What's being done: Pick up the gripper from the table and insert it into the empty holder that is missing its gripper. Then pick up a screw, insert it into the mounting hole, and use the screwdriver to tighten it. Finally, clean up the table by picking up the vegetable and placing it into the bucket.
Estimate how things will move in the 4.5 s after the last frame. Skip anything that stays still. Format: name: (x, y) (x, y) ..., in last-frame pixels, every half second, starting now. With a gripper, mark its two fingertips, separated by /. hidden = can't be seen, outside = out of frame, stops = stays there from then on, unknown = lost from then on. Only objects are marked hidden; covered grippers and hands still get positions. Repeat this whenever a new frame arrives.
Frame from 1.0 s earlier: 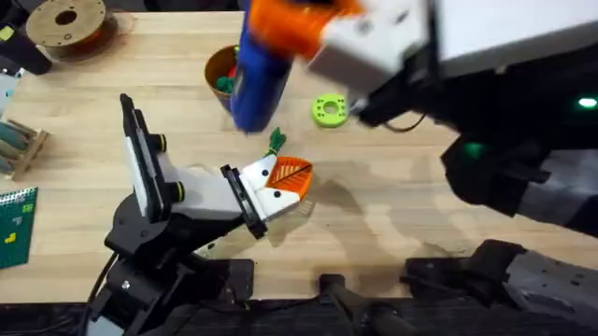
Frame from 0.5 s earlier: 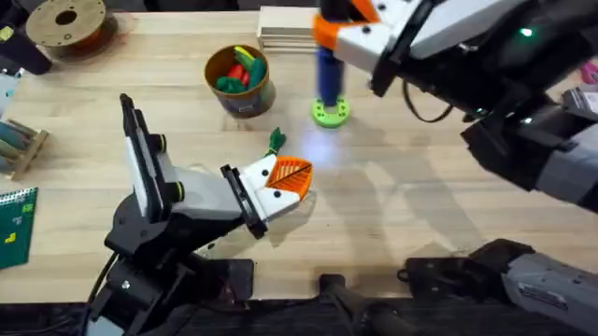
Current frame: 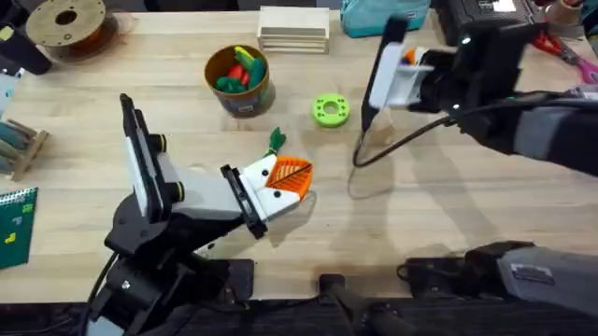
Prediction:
green toy vegetable: (272, 149) (272, 149) (272, 149) (272, 149) (272, 149) (272, 149) (272, 149) (275, 151) (276, 135) (237, 65)
left gripper: (310, 163)/(312, 167) (310, 163)/(312, 167) (310, 163)/(312, 167) (297, 143)/(328, 190) (275, 124)/(316, 165) (261, 90)/(309, 114) (252, 127)/(302, 147) (267, 145)/(285, 153) (272, 130)/(282, 135) (232, 59)/(243, 63)
right gripper: (406, 56)/(401, 74) (399, 68)/(395, 88) (392, 79)/(390, 102) (414, 65)/(379, 117) (415, 68)/(369, 96) stops

